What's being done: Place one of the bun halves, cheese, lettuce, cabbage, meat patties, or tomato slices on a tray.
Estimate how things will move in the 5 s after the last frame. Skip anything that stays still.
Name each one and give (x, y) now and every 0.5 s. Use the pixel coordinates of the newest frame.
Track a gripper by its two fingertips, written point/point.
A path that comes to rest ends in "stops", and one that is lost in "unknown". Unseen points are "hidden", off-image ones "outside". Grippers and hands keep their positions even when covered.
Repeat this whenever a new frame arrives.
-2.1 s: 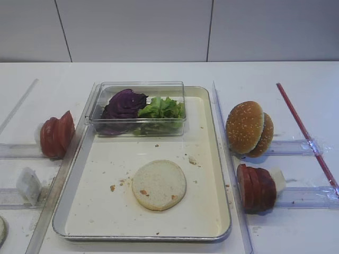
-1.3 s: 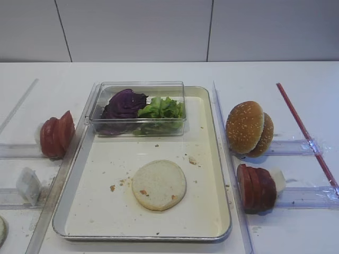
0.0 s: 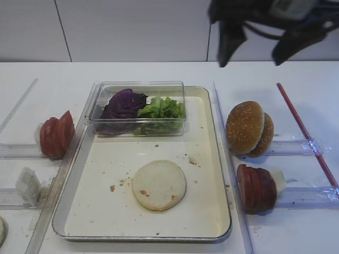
green lettuce leaf: (162, 112) (162, 112) (162, 112) (162, 112) (163, 111) (163, 112) (163, 113) (162, 108) (159, 93) (150, 66) (148, 102)
robot's right gripper: (227, 63)/(268, 62) (152, 78)/(187, 77) (143, 95)/(175, 95) (142, 106)/(173, 106) (144, 117)/(172, 116) (148, 118)/(162, 118) (148, 119)/(158, 119) (150, 110)/(154, 110) (151, 88)/(155, 88) (142, 55)/(146, 56) (134, 84)/(138, 84)

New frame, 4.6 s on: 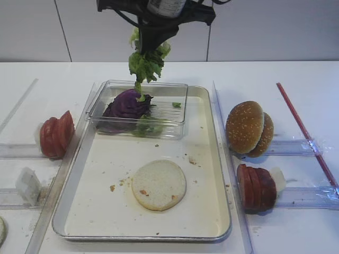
green lettuce leaf: (148, 60) (148, 113) (162, 149) (160, 175) (159, 183) (159, 181) stops
robot's right gripper: (137, 52)/(141, 52) (135, 101)/(140, 100) (154, 144)/(158, 143) (151, 173)/(155, 172) (145, 187)/(158, 183) (129, 180)/(164, 171) (128, 144)/(167, 137) (187, 73)/(226, 73) (318, 67)/outside outside outside

